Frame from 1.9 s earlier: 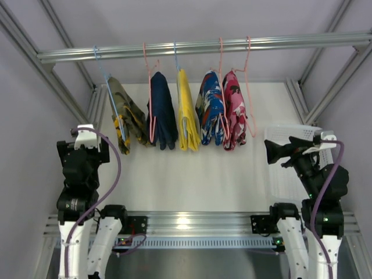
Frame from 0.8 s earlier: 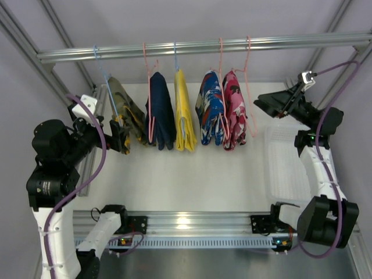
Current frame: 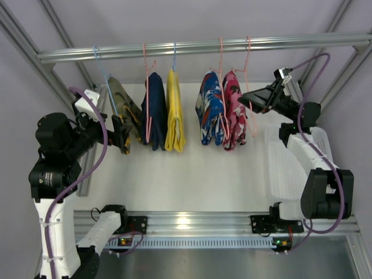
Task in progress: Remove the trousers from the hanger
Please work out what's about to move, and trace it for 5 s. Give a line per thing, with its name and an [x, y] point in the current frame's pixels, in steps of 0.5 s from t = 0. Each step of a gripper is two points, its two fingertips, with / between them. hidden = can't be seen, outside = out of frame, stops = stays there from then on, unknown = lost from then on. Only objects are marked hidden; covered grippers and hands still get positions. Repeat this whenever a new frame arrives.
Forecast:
pink camouflage trousers: [234, 111] [235, 112] [236, 111] [244, 105] [249, 110] [246, 121] [250, 127] [248, 126] [249, 125] [245, 128] [237, 123]
pink wire hanger: [245, 90] [244, 90] [245, 88] [257, 92] [263, 107] [261, 121] [261, 127] [261, 127] [261, 127] [258, 126] [252, 116]
robot's left gripper: [108, 115]/[132, 124] [110, 111]/[133, 120] [111, 105]/[134, 113] [122, 93]/[142, 102] [153, 88]/[161, 96] [222, 106]/[223, 114] [254, 109]/[257, 114] [271, 118]/[271, 119] [276, 117]/[275, 116] [279, 120]/[279, 120] [267, 107]/[267, 107]
robot's right gripper: [242, 95]/[238, 98] [238, 92]/[235, 94] [238, 94]/[237, 94] [250, 91]/[249, 91] [252, 121]/[251, 120] [249, 132]/[249, 131] [248, 135]/[249, 135] [248, 136]/[249, 135] [249, 136]/[249, 135] [248, 137]/[249, 135] [265, 142]/[283, 135]

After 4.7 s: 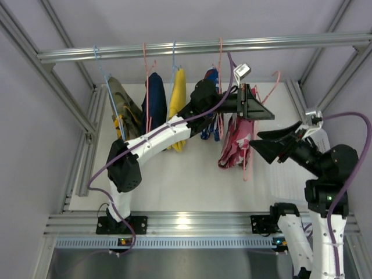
pink camouflage trousers: [238, 131] [237, 118] [241, 114] [246, 113] [247, 112] [249, 112] [251, 102] [241, 102] [246, 102] stops
pink wire hanger: [256, 124] [252, 111] [260, 108] [266, 108] [268, 108] [270, 108] [265, 97] [263, 94] [266, 96] [264, 93] [261, 91]
robot's left gripper: [274, 116]/[274, 115] [270, 98]/[270, 98] [278, 91]/[278, 91] [286, 99]/[286, 99] [288, 98]/[288, 98] [290, 98]/[290, 98] [283, 86]/[282, 85] [282, 82]/[282, 82] [285, 84]/[285, 84] [285, 82]/[284, 82] [280, 77]/[280, 77]
robot's right gripper: [251, 140]/[258, 132] [260, 148]/[279, 142] [249, 153]/[267, 140] [251, 138]/[268, 129] [259, 128]/[278, 120] [253, 128]/[273, 117] [259, 145]/[284, 133] [251, 148]/[271, 136] [245, 137]/[264, 125] [248, 140]/[268, 126] [247, 142]/[267, 129]

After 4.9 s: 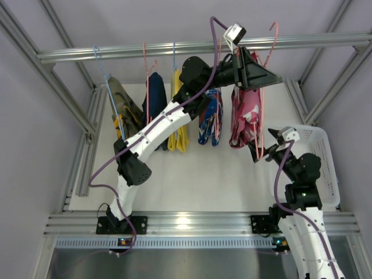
pink camouflage trousers: [246, 102] [244, 102] [244, 103] [244, 106] [252, 111] [265, 118] [280, 119] [301, 116] [328, 131] [336, 150] [303, 161]
pink wire hanger: [262, 91] [261, 91] [262, 91] [264, 96] [267, 104] [267, 109] [268, 107] [275, 106] [265, 112] [265, 112] [262, 104]
robot's left gripper: [280, 77]/[280, 77] [279, 76]/[279, 76] [280, 77]/[280, 77] [283, 84]/[283, 84] [287, 94]/[287, 94] [274, 103]/[274, 102] [269, 106]/[269, 105] [268, 107]/[268, 107] [266, 111]/[267, 111] [266, 112]/[266, 112] [262, 100]/[262, 100]
robot's right gripper: [247, 141]/[268, 129] [247, 148]/[266, 133] [242, 137]/[261, 125] [244, 124]/[265, 113] [255, 111]/[258, 110] [273, 111]/[275, 110] [287, 105]/[290, 104] [329, 99]/[332, 99] outside outside [332, 140]/[334, 140]

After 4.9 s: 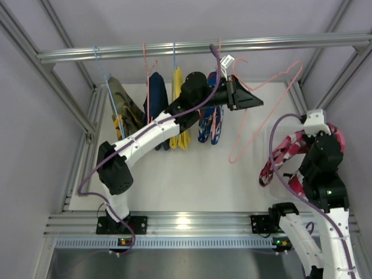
pink camouflage trousers: [302, 160] [306, 171] [293, 169] stops
pink wire hanger: [262, 105] [264, 97] [260, 93] [260, 93] [266, 107] [271, 113] [276, 114] [281, 111] [281, 111] [280, 102] [280, 85]
robot's left gripper: [263, 103]/[263, 103] [263, 94]/[263, 94] [265, 88]/[266, 88] [266, 87]/[266, 87] [271, 105]/[272, 105] [276, 116]/[277, 116] [280, 115]/[281, 115] [277, 110]/[282, 113] [250, 103]/[265, 117] [234, 100]/[249, 121] [233, 98]/[247, 121]
robot's right gripper: [334, 136]/[336, 135] [331, 156]/[335, 156] [312, 157]/[314, 156] [293, 144]/[317, 139] [276, 149]/[297, 141] [252, 147]/[260, 140] [248, 140]/[251, 136] [247, 142]/[247, 142] [249, 143]/[250, 143] [252, 128]/[252, 128] [258, 105]/[257, 105]

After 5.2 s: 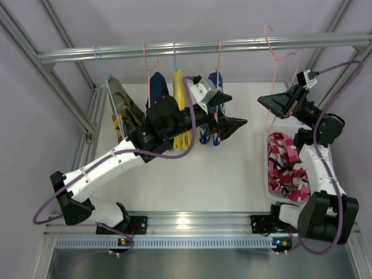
pink wire hanger: [281, 77] [269, 83] [256, 84] [259, 84] [260, 84] [257, 84] [258, 84] [256, 84] [263, 83] [256, 84] [256, 84]
blue patterned trousers: [212, 108] [212, 108] [212, 108] [212, 108] [212, 108] [212, 107] [215, 100] [224, 93] [231, 92] [228, 91] [219, 94]
robot's left gripper: [232, 98]/[247, 120] [232, 97]/[247, 119] [230, 90]/[244, 113] [202, 81]/[218, 92] [213, 93]/[229, 99] [227, 91]/[236, 91] [231, 94]/[231, 94] [233, 93]/[233, 93] [239, 92]/[240, 92] [235, 93]/[236, 93] [229, 91]/[229, 91]
robot's right gripper: [259, 98]/[259, 98] [265, 96]/[262, 98] [279, 108]/[273, 113] [278, 108]/[300, 93] [275, 117]/[293, 109] [274, 118]/[292, 110] [274, 119]/[292, 110] [273, 121]/[291, 112] [273, 122]/[290, 113] [271, 125]/[288, 116] [258, 129]/[277, 114]

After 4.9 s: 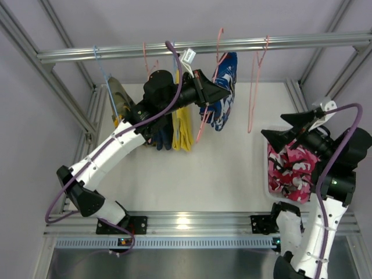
blue patterned trousers: [221, 92] [209, 102] [214, 99] [222, 94] [222, 96] [225, 94] [232, 93] [238, 96] [239, 108] [244, 109] [241, 112]
pink wire hanger: [213, 86] [210, 88] [217, 82] [222, 77] [222, 77] [223, 77] [225, 78] [223, 85] [224, 88] [219, 94] [216, 94]
robot's left gripper: [229, 91]/[229, 91] [226, 93]/[226, 92] [233, 87]/[234, 87] [241, 82]/[241, 82] [241, 82]/[242, 82] [242, 83]/[242, 82] [242, 83]/[242, 83] [237, 90]/[237, 90] [235, 93]/[235, 93] [227, 97]/[228, 97] [221, 98]/[221, 98]
robot's right gripper: [262, 129]/[281, 115] [227, 126]/[246, 108] [218, 121]/[239, 107] [220, 111]/[244, 100] [216, 111]/[239, 100] [224, 104]/[241, 98] [238, 97]/[240, 97] [245, 93]/[248, 93] [246, 108]/[248, 107] [249, 108]/[251, 107] [253, 114]/[255, 112]

